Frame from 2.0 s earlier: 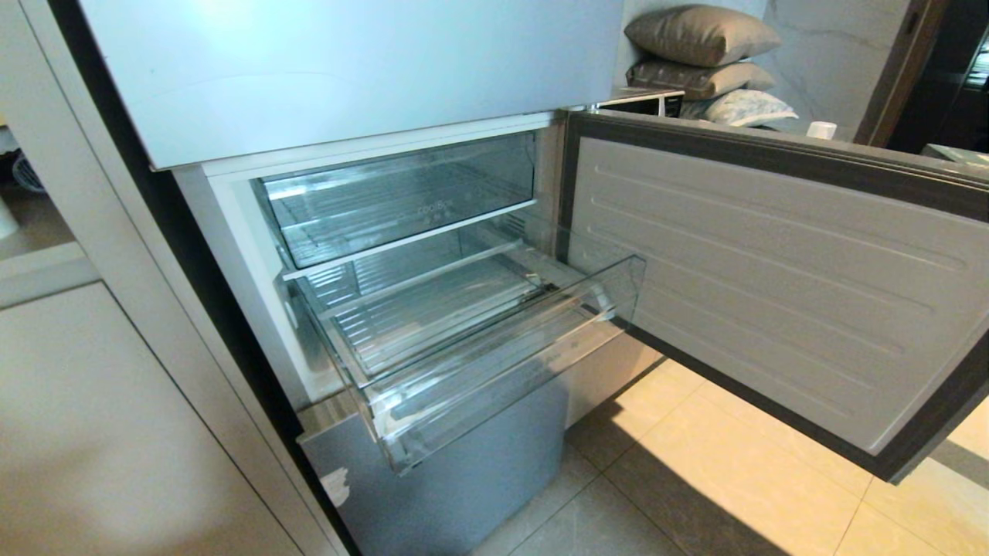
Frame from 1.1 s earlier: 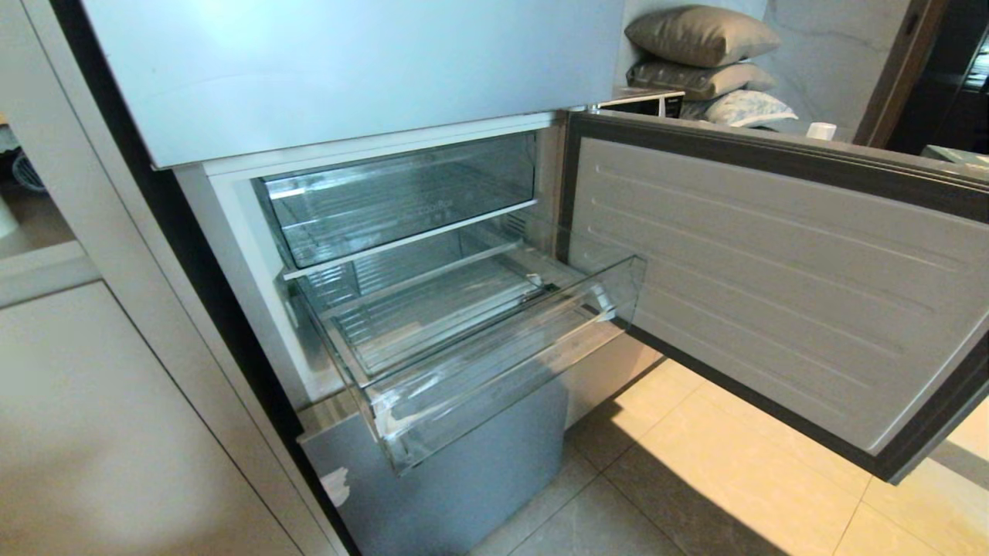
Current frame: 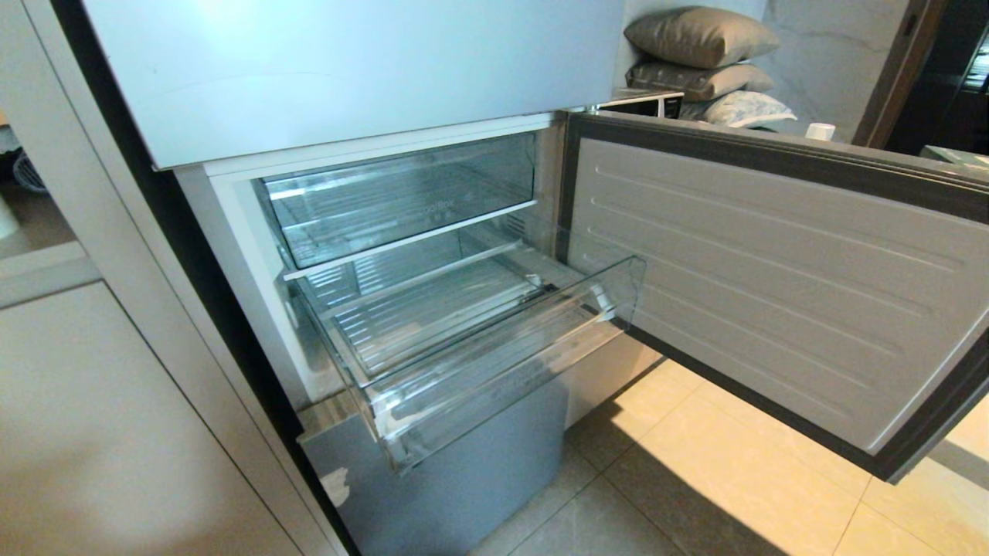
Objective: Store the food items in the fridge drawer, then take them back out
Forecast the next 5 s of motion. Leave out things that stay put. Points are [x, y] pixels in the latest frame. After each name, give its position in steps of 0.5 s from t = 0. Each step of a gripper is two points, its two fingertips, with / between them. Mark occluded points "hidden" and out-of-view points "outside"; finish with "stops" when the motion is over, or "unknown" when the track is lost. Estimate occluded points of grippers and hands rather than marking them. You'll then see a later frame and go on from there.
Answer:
red apple: hidden hidden hidden hidden hidden [933, 415] [824, 381] [716, 346] [642, 331] [626, 335] [626, 330]
clear plastic fridge drawer: [460, 332] [463, 332] [569, 327] [629, 333] [689, 339] [729, 343] stops
fridge door with dark seal: [777, 275] [779, 276] [889, 293] [923, 299] [958, 305] [981, 309] stops
robot's right gripper: outside outside outside outside outside [892, 328]/[939, 324] [695, 246]/[731, 248] [631, 277]/[666, 278] [625, 281]/[674, 283] [718, 224]/[754, 227] outside

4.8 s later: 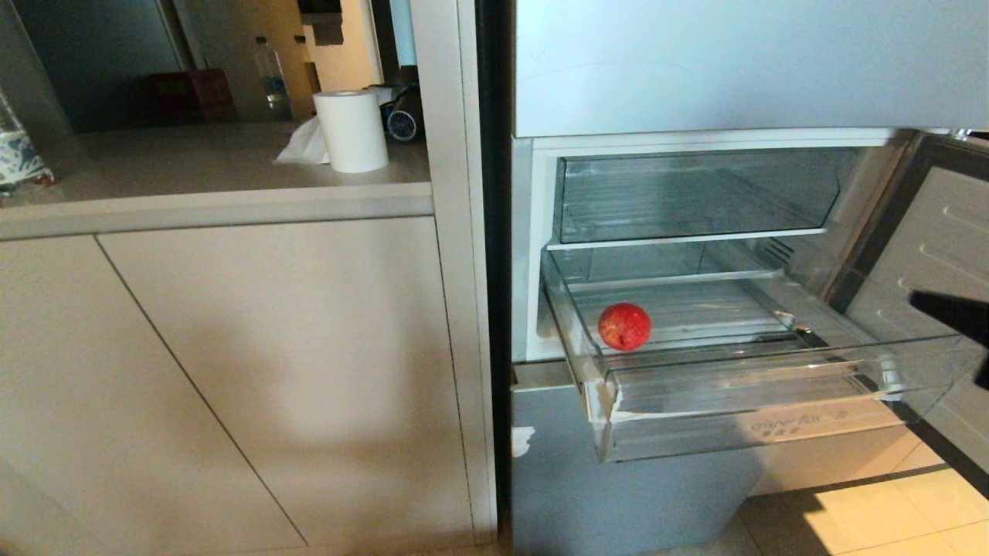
red apple: [624, 326] [627, 335] [623, 338] [594, 337] [492, 335] [398, 344] stops
clear plastic fridge drawer: [729, 343] [729, 343] [729, 343] [702, 340] [565, 329] [460, 332] stops
fridge door with dark seal: [981, 309] [981, 309] [981, 309] [966, 306] [876, 291] [778, 276] stops
robot's right gripper: [906, 291]/[908, 291] outside outside outside outside outside outside outside outside outside outside

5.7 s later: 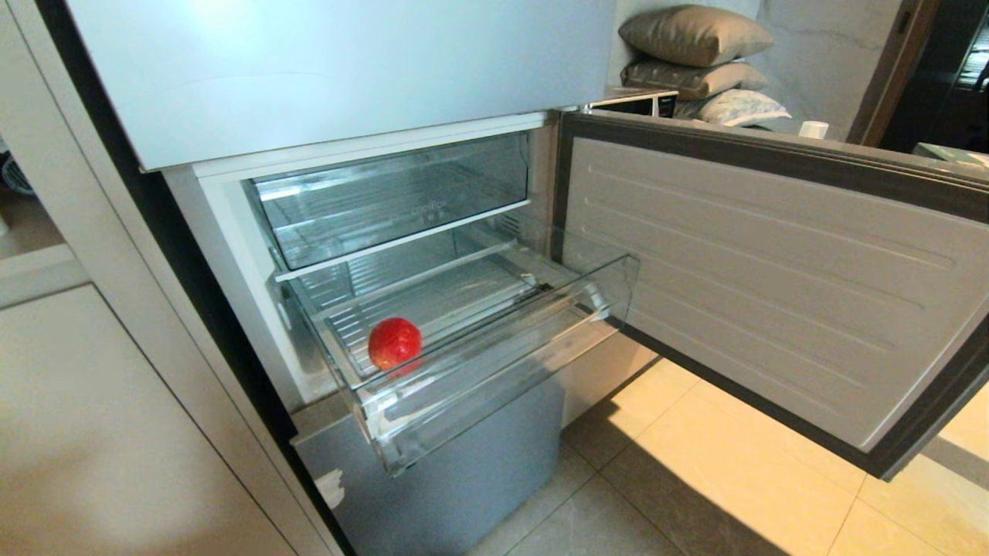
red apple: [396, 344] [396, 344] [396, 344] [396, 344] [396, 344] [396, 344] [396, 344] [396, 344] [393, 346] [495, 337] [607, 339]
clear plastic fridge drawer: [456, 332] [456, 332] [456, 332] [456, 332] [456, 332] [456, 332] [456, 332] [456, 332] [453, 333] [566, 332] [704, 342]
fridge door with dark seal: [771, 275] [771, 275] [771, 275] [771, 275] [771, 275] [771, 275] [771, 275] [771, 275] [769, 276] [869, 291] [961, 309]

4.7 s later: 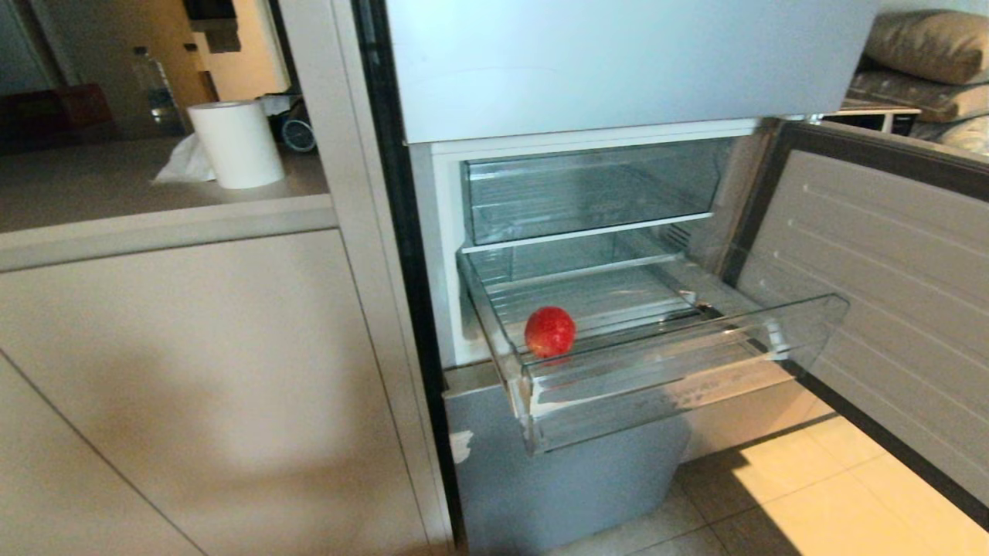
red apple: [550, 332] [651, 344] stops
small orange pumpkin: hidden hidden [977, 529] [883, 351] [765, 298] [729, 320] [712, 341] stops
clear plastic fridge drawer: [627, 330] [762, 351] stops
fridge door with dark seal: [924, 300] [987, 317] stops
robot's right gripper: outside outside [973, 526]/outside [820, 314]/[876, 309] [724, 287]/[767, 283] [694, 309]/[733, 306] [684, 317]/[734, 314] [740, 267]/[774, 266] [875, 374]/[877, 374] [905, 516]/[907, 516] [828, 477]/[829, 477]

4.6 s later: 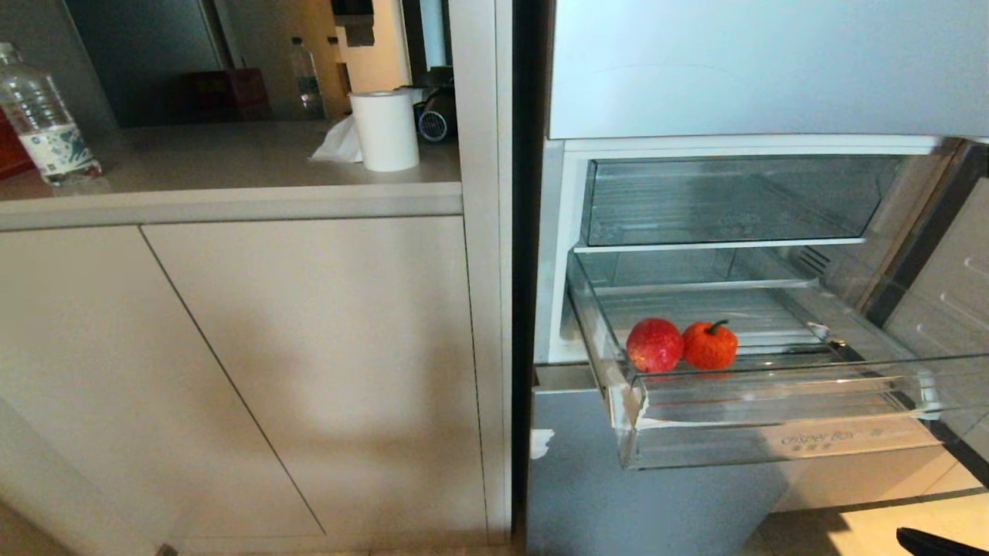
red apple: [655, 346] [654, 343] [629, 302] [599, 266] [592, 258] [592, 258] [592, 258] [592, 258] [513, 262] [414, 266] [283, 287]
small orange pumpkin: [711, 346] [709, 343] [679, 306] [654, 274] [646, 264] [646, 264] [646, 264] [646, 264] [568, 263] [471, 261] [348, 275]
clear plastic fridge drawer: [766, 352] [765, 350] [739, 318] [715, 290] [706, 283] [706, 283] [706, 283] [706, 283] [618, 278] [507, 272] [376, 280]
fridge door with dark seal: [987, 318] [987, 318] [987, 318] [987, 318] [987, 318] [987, 318] [987, 318] [987, 318] [933, 307] [864, 293] [739, 269]
robot's right gripper: [897, 526]/[899, 526] [808, 457]/[809, 457] [724, 376]/[725, 376] [720, 368]/[721, 368] [771, 378]/[772, 378] [930, 486]/[932, 486] outside outside stops

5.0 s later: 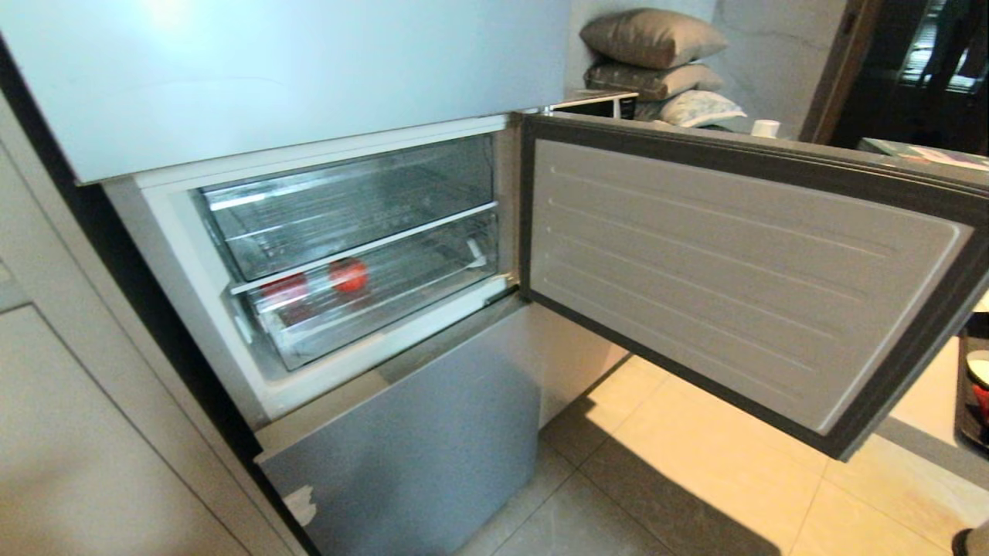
red apple: [283, 287] [252, 295] [262, 285] [274, 274] stops
small orange pumpkin: [348, 275] [320, 281] [328, 273] [338, 263] stops
clear plastic fridge drawer: [376, 280] [346, 286] [352, 276] [360, 267] stops
fridge door with dark seal: [739, 269] [714, 266] [706, 255] [697, 243] [695, 241] [695, 241] [695, 241] [696, 241] [696, 241] [697, 241] [691, 252]
robot's right gripper: outside outside outside outside outside outside outside outside [952, 225]/[952, 226] [901, 228]/[901, 229] [885, 238]/[885, 239]

